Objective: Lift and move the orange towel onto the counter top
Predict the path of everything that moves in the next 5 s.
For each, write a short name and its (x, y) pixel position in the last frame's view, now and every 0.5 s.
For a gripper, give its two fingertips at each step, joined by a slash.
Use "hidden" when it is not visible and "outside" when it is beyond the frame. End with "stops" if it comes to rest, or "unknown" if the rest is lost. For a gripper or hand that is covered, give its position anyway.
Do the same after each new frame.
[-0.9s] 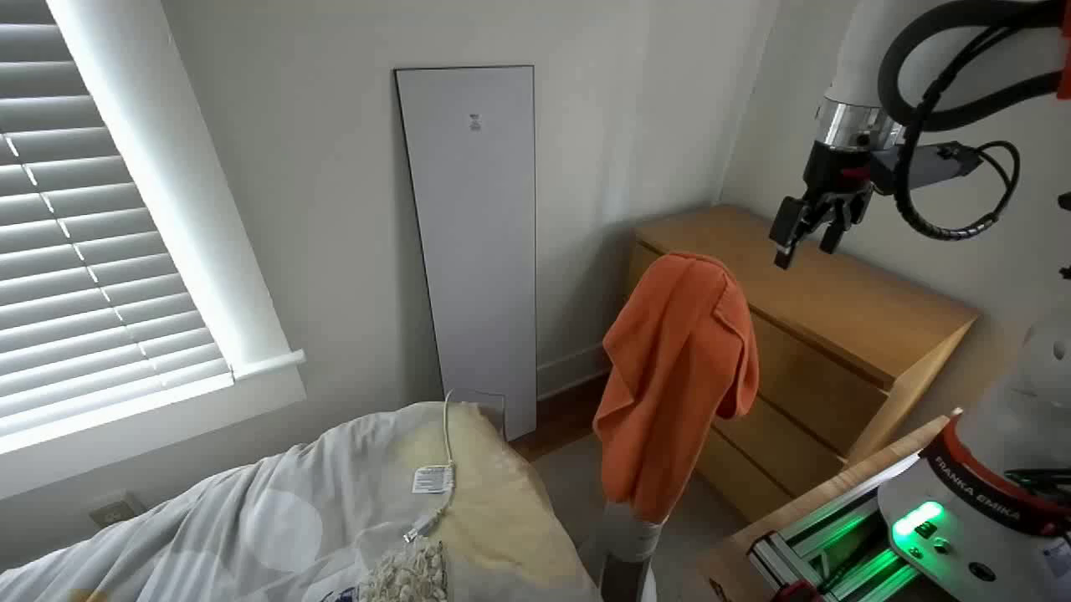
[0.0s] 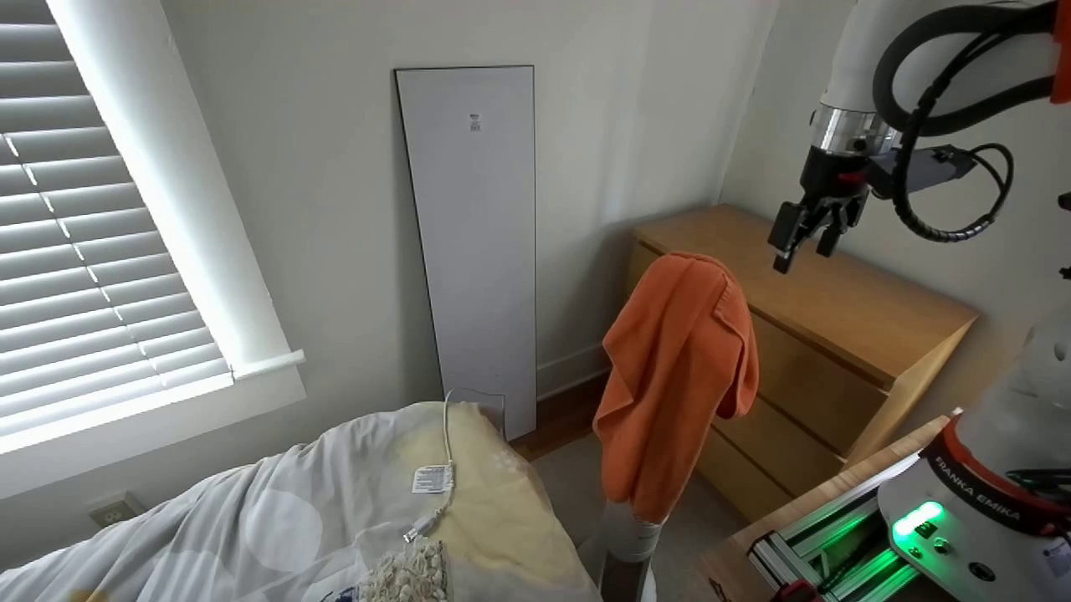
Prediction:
orange towel: (674, 375) (674, 375) (674, 375) (674, 375) (673, 375) (668, 373) (666, 341) (672, 264) (700, 201) (725, 165) (736, 132)
gripper: (821, 255)/(781, 271) (758, 256)/(734, 278) (723, 247)/(717, 272) (702, 251)/(710, 274) (685, 257)/(696, 279) (678, 262)/(682, 272) (679, 244)/(679, 248) (701, 156)/(700, 159) (770, 38)/(766, 40) (772, 38)/(769, 40) (801, 8)/(797, 8)

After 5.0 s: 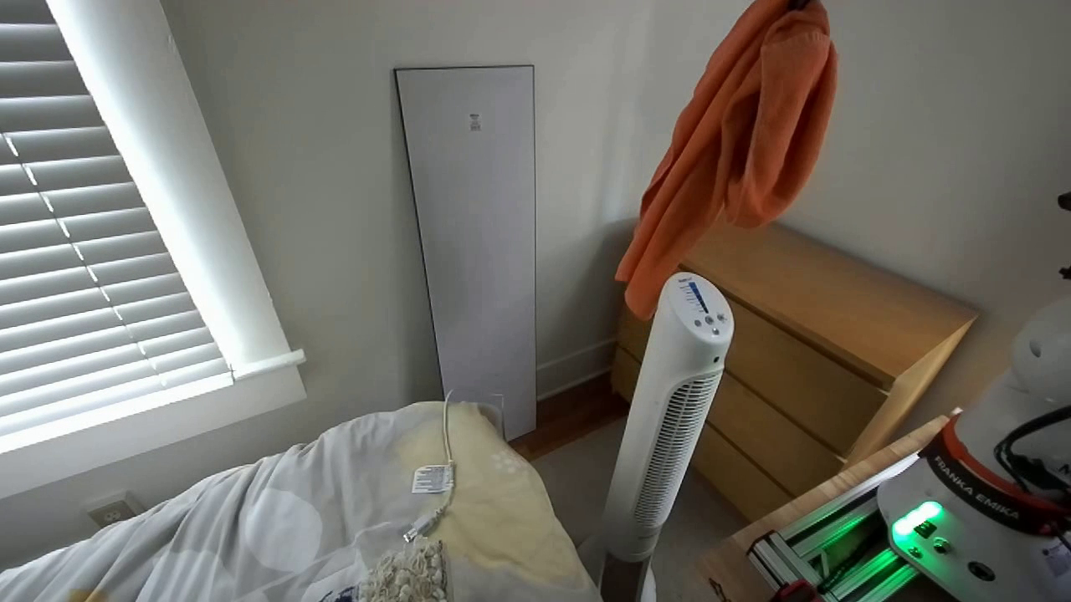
orange towel: (736, 132) (821, 99) (856, 113) (888, 129) (876, 167) (860, 207) (845, 243) (834, 256) stops
gripper: (801, 8)/(797, 8) outside outside (938, 33)/(931, 33) (928, 53)/(922, 53) (902, 132)/(896, 132) (876, 172)/(870, 172) (863, 185)/(847, 185) (855, 167)/(815, 169) (828, 187)/(789, 192) (822, 192)/(785, 199)

